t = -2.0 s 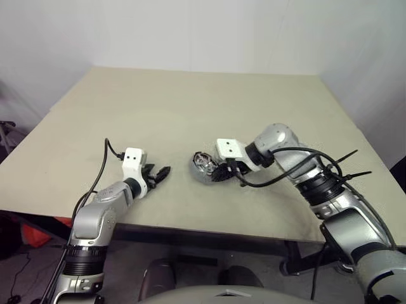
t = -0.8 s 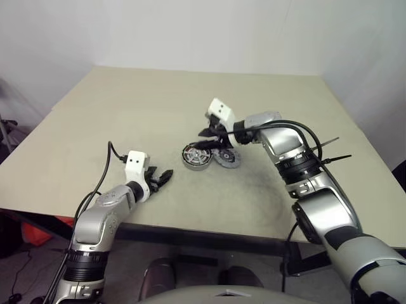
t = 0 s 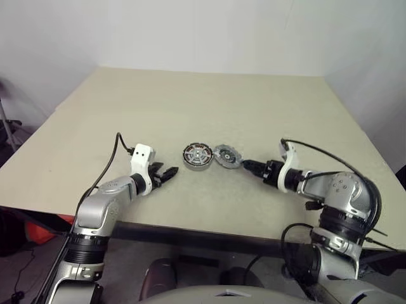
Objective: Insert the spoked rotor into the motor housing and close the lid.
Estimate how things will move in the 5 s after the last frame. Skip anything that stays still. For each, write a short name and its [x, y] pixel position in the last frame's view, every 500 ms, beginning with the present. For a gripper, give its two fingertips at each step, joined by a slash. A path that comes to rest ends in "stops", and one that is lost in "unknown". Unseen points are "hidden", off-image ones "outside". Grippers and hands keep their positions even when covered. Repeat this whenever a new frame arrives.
round grey lid: [228, 156] [228, 156] [227, 156] [224, 156] [221, 148] [216, 140] [212, 141] [208, 142] [206, 142] [204, 143] [200, 145]
right gripper: [242, 162]/[244, 166] [234, 161]/[235, 164] [231, 160]/[233, 164] [223, 155]/[229, 163] [215, 139]/[221, 148] [210, 126]/[215, 133] [204, 131]/[210, 138] [198, 136]/[204, 142] [197, 140]/[204, 143] [196, 144]/[205, 142] [194, 147]/[207, 140]

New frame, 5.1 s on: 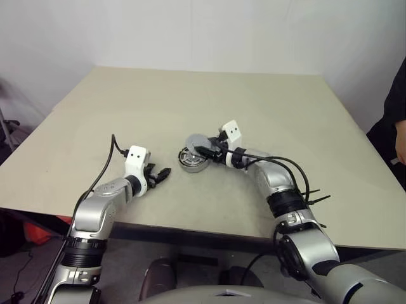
round grey motor housing: [193, 159] [193, 163] [193, 166] stops
round grey lid: [199, 145] [196, 155] [193, 161] [193, 162] stops
right gripper: [194, 148]/[207, 139] [193, 159]/[204, 147] [191, 165]/[200, 150] [190, 167]/[199, 151] [189, 168]/[198, 152] stops

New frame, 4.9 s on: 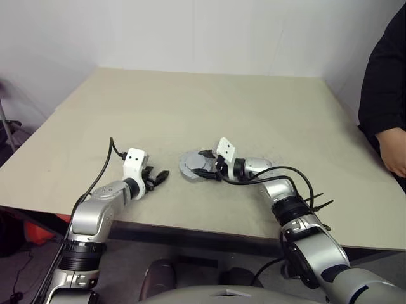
round grey motor housing: [194, 168] [195, 169] [197, 169] [197, 170] [198, 170] [200, 172] [200, 172] [200, 172] stops
round grey lid: [195, 164] [196, 165] [197, 165] [198, 165] [199, 166] [200, 167] [201, 168] [201, 168] stops
left gripper: [169, 171]/[154, 167] [171, 171]/[155, 167] [171, 172]/[155, 167] [169, 171]/[153, 168] [166, 170]/[151, 169] [167, 170]/[152, 170] [171, 171]/[156, 170] [178, 171]/[164, 170] [192, 160]/[181, 164] [192, 162]/[183, 165] [195, 161]/[185, 165]
right gripper: [191, 170]/[198, 153] [193, 172]/[200, 154] [193, 172]/[201, 154] [194, 172]/[202, 154] [196, 172]/[203, 155] [197, 174]/[204, 156] [197, 174]/[204, 157] [197, 175]/[204, 158] [196, 175]/[202, 158] [197, 175]/[203, 158] [199, 174]/[207, 156]

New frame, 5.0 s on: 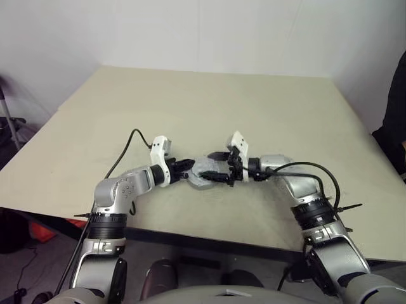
round grey motor housing: [203, 174] [204, 174] [202, 174] [198, 174] [195, 173] [200, 146] [189, 123] [177, 128] [180, 130] stops
round grey lid: [204, 170] [204, 171] [202, 170] [198, 170] [195, 169] [200, 142] [189, 118] [177, 124] [180, 126] stops
left gripper: [195, 161]/[185, 165] [195, 161]/[186, 166] [193, 161]/[184, 166] [190, 159]/[182, 165] [186, 156]/[179, 164] [170, 148]/[165, 157] [166, 131]/[161, 141] [180, 117]/[174, 132] [176, 114]/[172, 130] [173, 118]/[171, 131] [173, 120]/[171, 132]
right gripper: [199, 174]/[207, 156] [221, 168]/[224, 170] [206, 166]/[215, 173] [192, 166]/[205, 175] [190, 165]/[202, 173] [199, 136]/[207, 148] [190, 112]/[197, 127] [179, 118]/[186, 132] [179, 120]/[187, 134] [179, 119]/[187, 133] [176, 117]/[188, 134]

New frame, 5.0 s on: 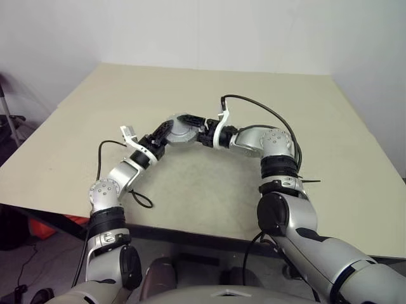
round grey motor housing: [181, 130] [163, 146] [165, 147] [166, 147] [167, 146] [167, 146] [173, 146] [192, 147] stops
round grey lid: [181, 127] [163, 142] [165, 143] [166, 143] [167, 143] [167, 143] [173, 143] [192, 143] stops
left gripper: [173, 120]/[171, 132] [141, 125]/[139, 136] [111, 133]/[112, 142] [124, 133]/[116, 138] [137, 134]/[125, 134] [149, 135]/[136, 136] [157, 142]/[144, 140] [181, 154]/[170, 150] [189, 159]/[180, 155] [184, 152]/[174, 149] [178, 145]/[168, 143]
right gripper: [176, 117]/[188, 134] [185, 114]/[195, 129] [188, 116]/[198, 130] [188, 125]/[201, 121] [186, 135]/[201, 120] [189, 143]/[203, 128] [191, 141]/[206, 127] [190, 141]/[205, 127] [191, 141]/[206, 127] [192, 141]/[207, 128] [193, 143]/[208, 130]

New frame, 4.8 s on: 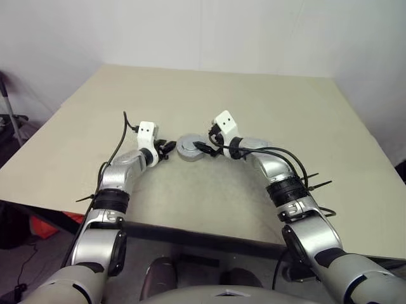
round grey motor housing: [192, 148] [195, 148] [202, 149] stops
round grey lid: [192, 144] [195, 144] [202, 146] stops
left gripper: [176, 142]/[166, 140] [181, 149]/[171, 146] [195, 161]/[186, 156] [178, 160]/[169, 158] [181, 151]/[172, 151] [187, 143]/[176, 145] [189, 141]/[179, 143] [188, 141]/[178, 143] [187, 142]/[177, 144] [189, 145]/[179, 147] [187, 147]/[178, 149]
right gripper: [193, 143]/[208, 130] [193, 143]/[208, 130] [194, 142]/[208, 130] [200, 139]/[211, 132] [203, 138]/[210, 134] [205, 138]/[211, 136] [206, 140]/[212, 137] [207, 139]/[214, 137] [210, 141]/[216, 139] [210, 144]/[216, 146] [209, 142]/[214, 147]

